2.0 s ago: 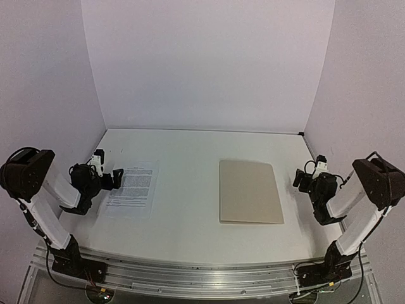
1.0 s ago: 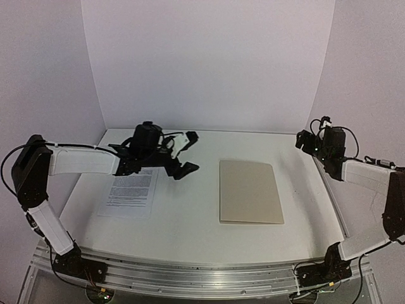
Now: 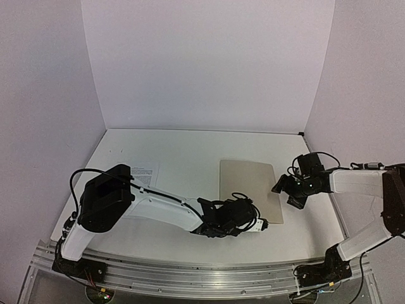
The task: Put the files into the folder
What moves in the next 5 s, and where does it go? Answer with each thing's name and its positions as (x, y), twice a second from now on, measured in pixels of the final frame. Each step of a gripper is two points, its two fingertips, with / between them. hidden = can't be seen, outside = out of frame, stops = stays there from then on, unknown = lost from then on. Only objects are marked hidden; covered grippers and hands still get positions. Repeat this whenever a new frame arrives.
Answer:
beige folder with metal clip: (250, 191) (250, 191) (252, 189) (254, 185) (255, 178) (256, 177) (248, 180) (236, 183) (227, 186) stops
robot's left gripper: (240, 206)/(236, 221) (236, 214)/(235, 216) (241, 206)/(241, 206) (242, 206)/(242, 206) (240, 204)/(238, 222) (200, 183)/(205, 201) (166, 168)/(177, 173) (155, 162)/(166, 165) (132, 150)/(147, 151) (98, 182)/(114, 177) (102, 187)/(116, 183)
robot's right gripper: (273, 190)/(288, 201) (272, 192)/(287, 204) (276, 197)/(291, 214) (276, 200)/(282, 211) (281, 195)/(281, 195) (279, 163)/(279, 163) (223, 169)/(223, 169) (173, 192)/(192, 186) (146, 175)/(170, 172) (154, 179)/(165, 183) (152, 186)/(160, 191)

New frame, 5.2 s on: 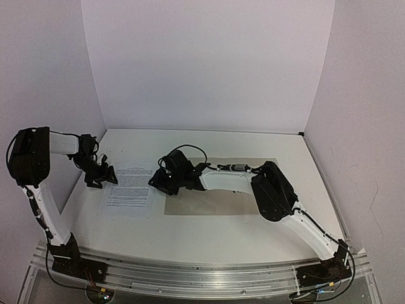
printed sheet with title: (130, 189) (129, 188) (129, 188) (128, 189) (127, 188) (127, 188) (128, 189) (126, 188) (126, 188) (129, 184) (175, 141)
robot's left gripper: (102, 187)/(116, 183) (102, 186)/(116, 182) (103, 186)/(116, 182) (103, 186)/(116, 182) (105, 185)/(117, 181) (105, 185)/(117, 181) (104, 185)/(117, 181) (105, 185)/(117, 181) (105, 185)/(117, 181) (104, 185)/(118, 181) (102, 132)/(118, 132)
robot's right gripper: (150, 184)/(158, 188) (148, 179)/(154, 184) (146, 179)/(152, 184) (145, 182)/(151, 187) (143, 183)/(146, 187) (143, 182)/(149, 188) (142, 183)/(150, 188) (138, 176)/(146, 182) (139, 185)/(144, 189) (142, 185)/(142, 185) (186, 117)/(186, 117)

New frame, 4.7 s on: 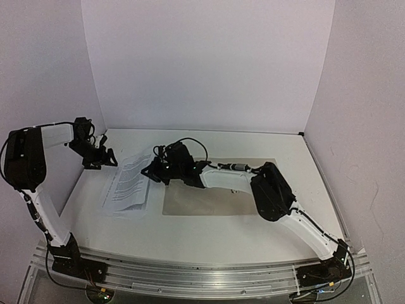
printed sheet with title: (131, 181) (210, 114) (229, 177) (237, 170) (234, 172) (231, 174) (228, 179) (226, 181) (219, 181) (209, 180) (201, 180)
robot's left gripper: (101, 167)/(116, 164) (133, 136)/(147, 143) (164, 181)/(170, 195) (176, 183)/(180, 198) (193, 186)/(194, 202) (187, 189)/(189, 205) (169, 177)/(173, 188) (157, 182)/(171, 181) (162, 185)/(175, 182) stops
robot's right gripper: (144, 171)/(144, 171) (229, 114)/(229, 114) (244, 168)/(244, 168) (250, 161)/(250, 161) (248, 166)/(248, 166) (245, 165)/(245, 165) (242, 175)/(242, 175) (239, 176)/(239, 176) (241, 176)/(241, 176) (226, 177)/(226, 177) (219, 177)/(219, 177)

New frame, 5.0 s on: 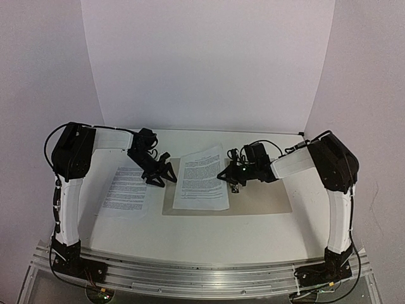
printed sheet with title: (201, 179) (193, 184) (194, 184) stops
robot's left gripper: (164, 186)/(176, 182) (165, 186)/(176, 182) (165, 186)/(176, 182) (166, 187)/(177, 182) (166, 187)/(177, 182) (167, 187)/(177, 182) (167, 187)/(177, 182) (166, 187)/(178, 182) (164, 183)/(176, 181) (184, 168)/(194, 172) (204, 172)/(213, 177)
robot's right gripper: (219, 177)/(219, 177) (210, 180)/(210, 180) (210, 180)/(210, 180) (210, 181)/(210, 181) (211, 182)/(211, 182) (211, 184)/(211, 184) (211, 184)/(212, 185) (211, 178)/(219, 186) (222, 162)/(231, 168) (241, 167)/(248, 172) (237, 177)/(243, 180)

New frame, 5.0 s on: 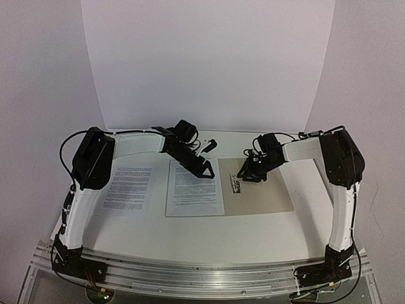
beige folder with metal clip: (227, 186) (223, 187) (219, 188) (218, 189) (218, 189) (218, 189) (218, 188) (218, 187) (219, 187) stops
printed sheet with title: (195, 187) (190, 188) (186, 188) (184, 189) (184, 188) (184, 188) (184, 187) (184, 186) (184, 186) (186, 186) (188, 186)
robot's left gripper: (203, 171)/(212, 177) (210, 170)/(219, 171) (214, 176)/(223, 174) (217, 177)/(223, 176) (219, 178)/(223, 177) (221, 180)/(223, 180) (222, 180)/(223, 180) (222, 180)/(223, 180) (222, 179)/(223, 179) stops
robot's right gripper: (238, 177)/(243, 180) (234, 180)/(237, 182) (227, 184)/(230, 184) (233, 180)/(238, 181) (224, 187)/(228, 188) (225, 193)/(227, 194) (225, 193)/(225, 193) (226, 194)/(226, 194) (227, 194)/(227, 194) (230, 194)/(230, 194) (231, 194)/(231, 194)

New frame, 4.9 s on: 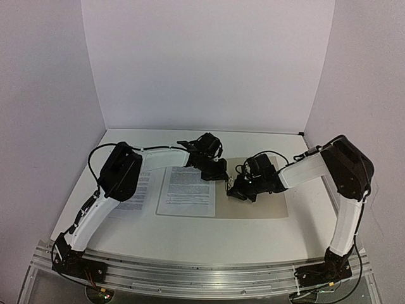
beige folder with metal clip: (221, 187) (222, 186) (224, 187) (224, 188) (224, 189) (224, 189) (222, 188) (212, 179) stops
printed sheet with title: (187, 186) (189, 186) (191, 188) (192, 193) (194, 196) (197, 199) (198, 199) (190, 191) stops
robot's left gripper: (225, 178)/(225, 178) (225, 178)/(225, 178) (226, 178)/(226, 178) (226, 178)/(226, 178) (222, 179)/(225, 178) (224, 173)/(227, 173) (196, 177)/(200, 180) (188, 190)/(191, 198) (201, 153)/(210, 166) (212, 153)/(219, 168) (216, 154)/(221, 167)
robot's right gripper: (231, 194)/(231, 194) (232, 195)/(232, 195) (235, 193)/(235, 193) (233, 189)/(233, 189) (236, 183)/(237, 184) (235, 180)/(237, 183) (226, 172)/(229, 174) (215, 158)/(218, 160) (212, 151)/(214, 153) (238, 144)/(241, 147) (248, 153)/(252, 155)

